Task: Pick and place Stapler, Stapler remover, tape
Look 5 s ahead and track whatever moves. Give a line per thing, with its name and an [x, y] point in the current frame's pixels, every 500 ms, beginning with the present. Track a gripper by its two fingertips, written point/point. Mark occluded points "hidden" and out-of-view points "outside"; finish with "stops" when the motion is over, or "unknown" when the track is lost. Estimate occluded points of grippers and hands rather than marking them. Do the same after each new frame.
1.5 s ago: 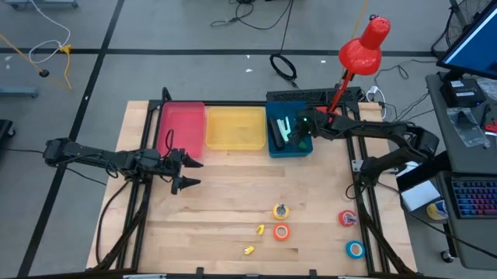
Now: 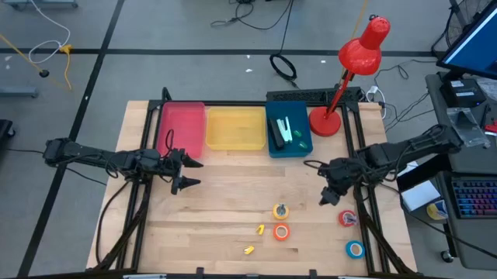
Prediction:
robot's left gripper: [204, 167]/[202, 182] [204, 168]/[202, 181] [203, 171]/[196, 183] [213, 178]/[209, 192] [231, 196]/[232, 211] [256, 200]/[261, 214] [252, 210]/[260, 220] [253, 215]/[265, 223] [253, 219]/[267, 228] [251, 222]/[266, 230] [253, 227]/[267, 235]
robot's right gripper: [321, 204]/[322, 202] [320, 210]/[321, 207] [326, 204]/[326, 202] [330, 195]/[330, 195] [329, 201]/[329, 201] [328, 184]/[328, 184] stops

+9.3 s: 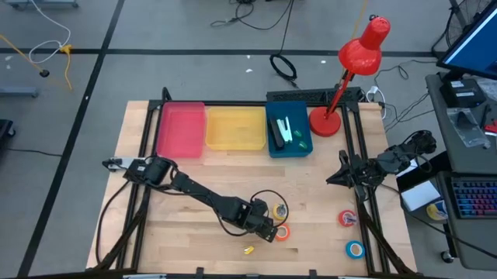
robot's left gripper: [254, 227]/[263, 233] [251, 228]/[254, 231] [261, 210]/[262, 211] [280, 137]/[282, 138] [277, 142]/[279, 143] [277, 146]/[279, 147] [278, 147]/[284, 150] [283, 172]/[287, 178] [253, 233]/[255, 241] [251, 244]/[254, 250] [247, 248]/[250, 254]

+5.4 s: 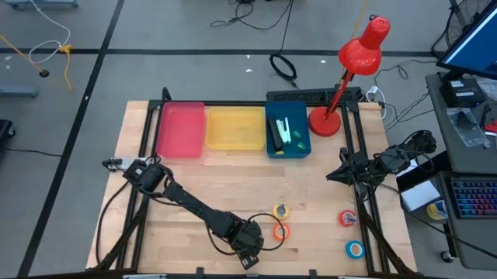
robot's left gripper: [244, 246]/[247, 252] [235, 233]/[238, 240] [224, 252]/[224, 260] [224, 253]/[223, 261] [238, 241]/[236, 248] [238, 245]/[236, 252] [238, 245]/[236, 253] [237, 247]/[234, 254] [236, 245]/[233, 252] [234, 243]/[233, 250] [238, 242]/[238, 246]

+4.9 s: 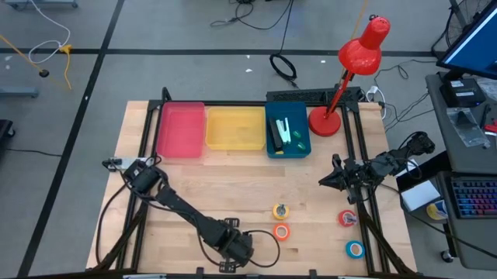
yellow staple remover: hidden hidden [296, 144] [298, 136] [299, 133] [298, 132] [298, 130] [298, 129] stops
robot's left gripper: [236, 244]/[236, 247] [257, 211]/[258, 215] [296, 147]/[298, 148] [300, 128]/[302, 128] [302, 124]/[304, 125] [301, 121]/[303, 122] [299, 123]/[302, 124] [301, 127]/[303, 128] [301, 132]/[303, 133] [299, 130]/[304, 135] [291, 106]/[298, 111]
robot's right gripper: [319, 182]/[319, 182] [320, 182]/[320, 181] [320, 160]/[320, 160] [316, 146]/[317, 145] [310, 135]/[310, 131] [304, 133]/[301, 129] [293, 132]/[290, 128] [292, 133]/[291, 130] [293, 135]/[291, 133] [291, 134]/[291, 133] [291, 130]/[291, 129]

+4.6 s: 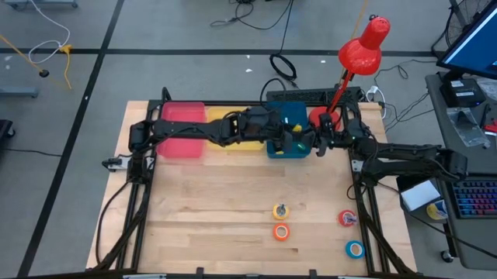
yellow staple remover: [297, 128] [296, 126] [301, 119] [296, 117] hidden hidden hidden hidden hidden hidden [299, 122]
robot's left gripper: [298, 127]/[304, 133] [288, 99]/[296, 104] [284, 94]/[292, 98] [283, 98]/[291, 103] [283, 99]/[291, 103] [282, 100]/[290, 104] [279, 118]/[285, 126] [274, 154]/[278, 166] [269, 165]/[274, 176] [242, 159]/[246, 169] [227, 166]/[230, 175]
robot's right gripper: [291, 133]/[290, 132] [291, 130]/[291, 129] [296, 123]/[297, 122] [292, 122]/[295, 120] [295, 123]/[297, 121] [295, 126]/[297, 123] [296, 126]/[300, 119] [295, 121]/[299, 115] [297, 126]/[302, 119] [311, 139]/[316, 133] [312, 150]/[315, 143]

